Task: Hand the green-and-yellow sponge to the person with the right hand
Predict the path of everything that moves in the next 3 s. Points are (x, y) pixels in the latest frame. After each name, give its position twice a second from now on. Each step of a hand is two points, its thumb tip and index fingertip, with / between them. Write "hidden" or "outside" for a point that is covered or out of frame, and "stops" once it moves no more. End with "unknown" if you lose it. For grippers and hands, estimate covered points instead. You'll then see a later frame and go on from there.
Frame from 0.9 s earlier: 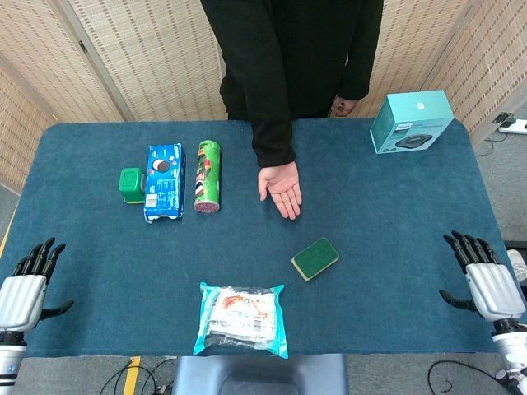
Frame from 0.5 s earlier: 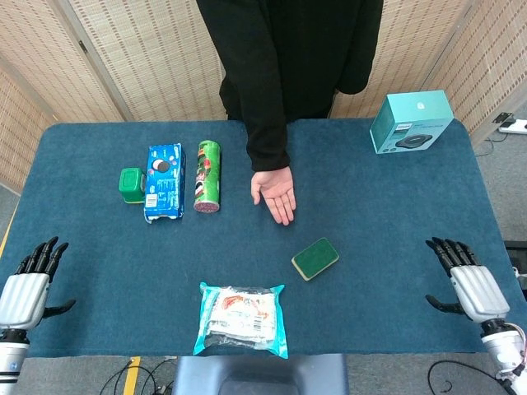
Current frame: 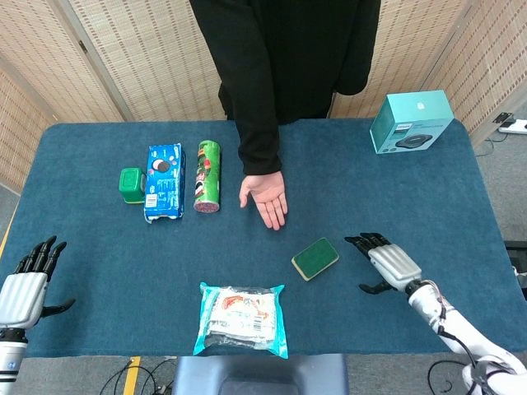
green-and-yellow sponge: (315, 258) (315, 258) (315, 252) (307, 229) (282, 216) (277, 216) (270, 210)
right robot hand: (359, 286)/(345, 239) (325, 276)/(309, 235) (319, 265)/(306, 235) (309, 240)/(299, 214) (283, 229)/(274, 202) (289, 236)/(275, 189) (376, 288)/(361, 237)
human hand (person's right) on the left: (242, 207)/(269, 228) (237, 211)/(263, 233) (243, 212)/(265, 236) (248, 213)/(268, 237) (254, 215)/(274, 235) (240, 218)/(271, 235) (234, 214)/(263, 230)

